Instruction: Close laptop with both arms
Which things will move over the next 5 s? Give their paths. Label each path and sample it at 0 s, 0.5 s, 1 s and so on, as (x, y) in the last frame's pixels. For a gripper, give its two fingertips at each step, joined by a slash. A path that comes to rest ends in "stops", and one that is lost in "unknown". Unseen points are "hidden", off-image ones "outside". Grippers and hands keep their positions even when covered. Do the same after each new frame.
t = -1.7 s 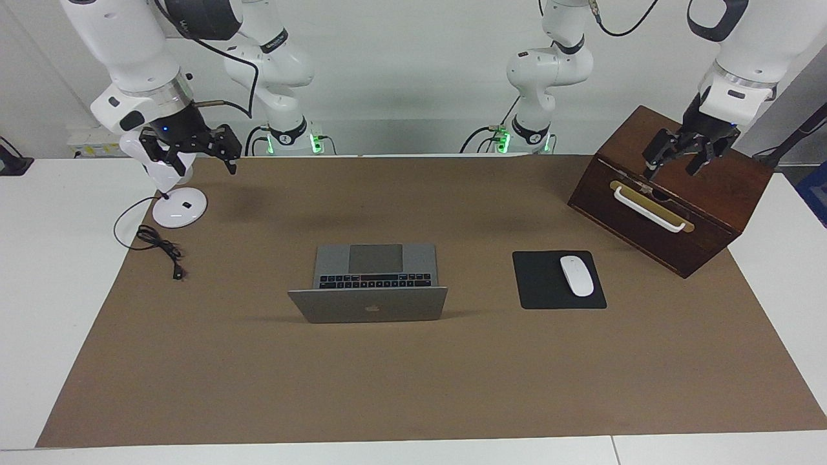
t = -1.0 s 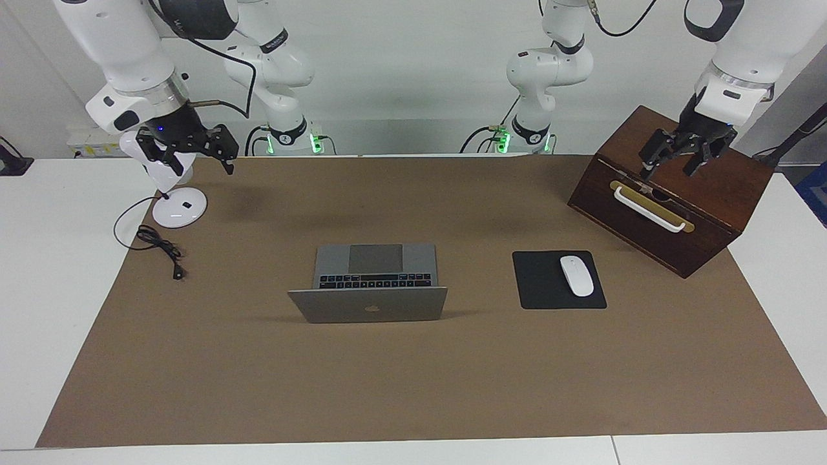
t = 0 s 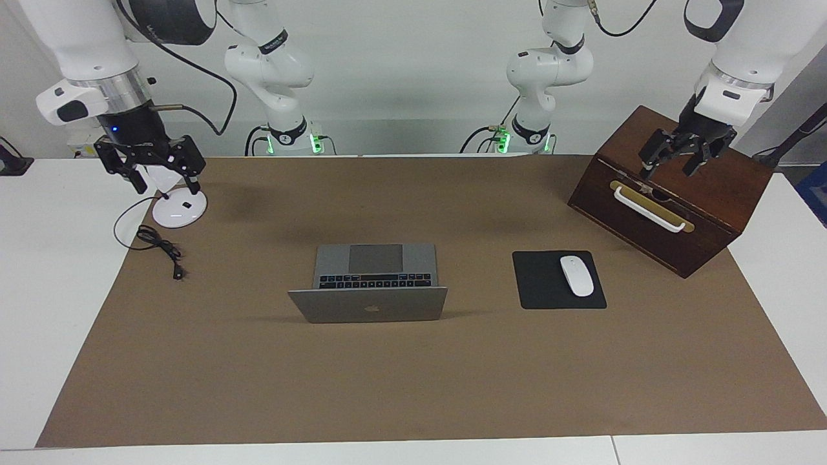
robot's left gripper: (647, 176)/(686, 172) (639, 176)/(679, 173) (617, 177)/(659, 176) (624, 189)/(649, 188) (636, 194)/(636, 194) (581, 217)/(582, 217) (504, 214)/(504, 214) (450, 221)/(450, 221) (421, 232)/(421, 233) (408, 241)/(408, 242) (409, 249)/(410, 249)
robot's right gripper: (145, 192)/(194, 193) (128, 236)/(168, 236) (144, 273)/(149, 273) (181, 318)/(182, 317) (262, 339)/(263, 339) (336, 329)/(337, 329) (363, 322)/(364, 322) (364, 322)/(365, 322) (364, 321)/(364, 321) (366, 316)/(366, 316) (370, 303)/(370, 303)

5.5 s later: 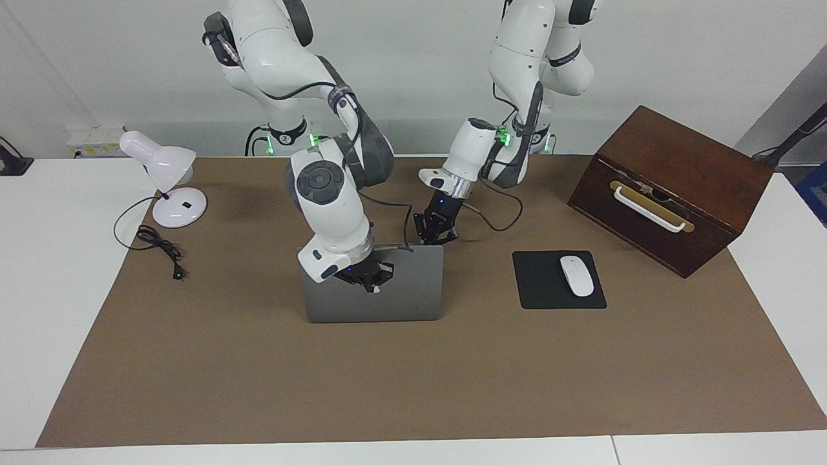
robot's left gripper: (423, 256)/(424, 256) (427, 258)/(427, 258) (427, 257)/(427, 258) (427, 257)/(427, 257) (427, 257)/(428, 257) (428, 257)/(428, 257) (429, 256)/(429, 256) (429, 256)/(429, 256) (429, 256)/(429, 256) (442, 253)/(442, 253) (464, 229)/(465, 230)
robot's right gripper: (370, 290)/(370, 290) (370, 284)/(371, 284) (370, 282)/(371, 282) (372, 280)/(372, 280) (371, 278)/(372, 278) (371, 278)/(372, 278) (366, 281)/(366, 281) (271, 300)/(293, 301) (198, 251)/(228, 252) (175, 192)/(210, 196) (169, 179)/(202, 184)

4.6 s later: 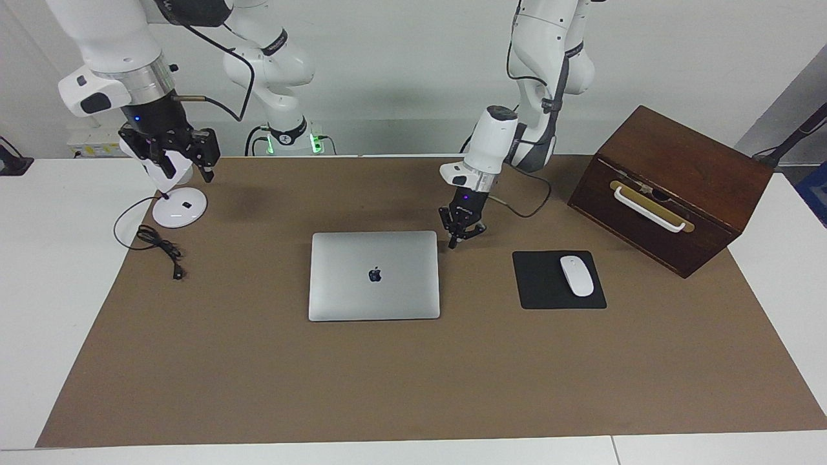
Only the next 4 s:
robot's left gripper: (451, 248)/(451, 248) (472, 227)/(474, 228) (519, 230)/(550, 238) (583, 225)/(624, 229) (646, 197)/(687, 194) (658, 182)/(698, 176) (656, 184)/(696, 177) stops
robot's right gripper: (173, 177)/(208, 181) (165, 180)/(198, 185) (170, 182)/(209, 185) (175, 180)/(215, 182) (181, 167)/(226, 168) (183, 164)/(228, 165) stops

